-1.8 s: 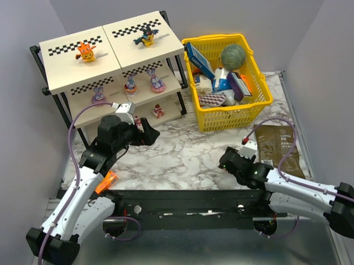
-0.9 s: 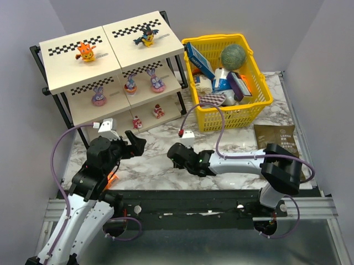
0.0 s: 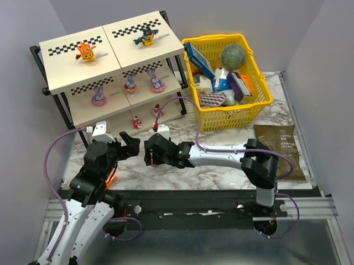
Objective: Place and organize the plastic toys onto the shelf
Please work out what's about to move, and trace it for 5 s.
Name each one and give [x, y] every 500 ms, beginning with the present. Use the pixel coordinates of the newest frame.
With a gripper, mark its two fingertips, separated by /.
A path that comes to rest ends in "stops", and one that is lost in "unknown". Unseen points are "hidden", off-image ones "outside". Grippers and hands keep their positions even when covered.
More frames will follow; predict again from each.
pink strawberry cake toy: [154, 161] [154, 160] [153, 161] [151, 160] [148, 160] [138, 158] [129, 153] [126, 146] [115, 137] [112, 136] [112, 135]
robot's left gripper: [121, 142]/[138, 139] [120, 142]/[138, 139] [121, 142]/[138, 139] [121, 143]/[138, 139] [121, 143]/[138, 139] [112, 144]/[129, 138] [102, 146]/[119, 138] stops
robot's right gripper: [146, 159]/[159, 157] [149, 160]/[162, 155] [151, 159]/[161, 153] [152, 164]/[161, 158] [151, 161]/[156, 159] [138, 156]/[142, 154] [128, 151]/[132, 149] [122, 143]/[125, 142] [116, 136]/[118, 135] [115, 135]/[116, 134] [114, 135]/[115, 134]

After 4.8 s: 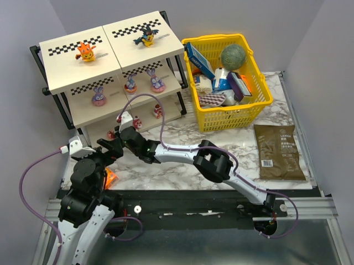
robot's left gripper: [100, 146]/[117, 138] [100, 147]/[117, 138] [100, 147]/[117, 138] [100, 147]/[117, 138] [100, 147]/[116, 138] [99, 147]/[116, 138] [99, 147]/[116, 138] [99, 147]/[116, 138] [99, 147]/[116, 138] [98, 148]/[115, 139] [89, 148]/[106, 138]
robot's right gripper: [114, 135]/[116, 134] [109, 135]/[116, 132] [113, 137]/[120, 133] [116, 137]/[117, 136] [113, 137]/[114, 137] [113, 136]/[113, 136] [112, 138]/[112, 138] [111, 139]/[111, 139] [120, 141]/[120, 141] [122, 135]/[122, 135] [117, 129]/[117, 129]

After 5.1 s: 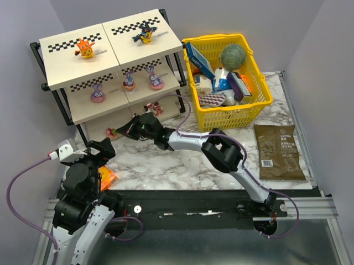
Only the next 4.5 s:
robot's left gripper: [89, 148]/[107, 138] [89, 147]/[107, 137] [90, 148]/[108, 138] [89, 148]/[107, 139] [89, 148]/[106, 138] [89, 148]/[106, 138] [98, 143]/[116, 140] [100, 143]/[119, 138] [95, 140]/[116, 136] [90, 139]/[112, 136]
robot's right gripper: [117, 131]/[117, 131] [117, 139]/[117, 139] [117, 143]/[117, 143] [113, 139]/[113, 139] [111, 138]/[111, 138] [115, 140]/[115, 140] [131, 140]/[131, 140] [161, 142]/[174, 151] [183, 142]/[199, 142] [206, 141]/[222, 141]

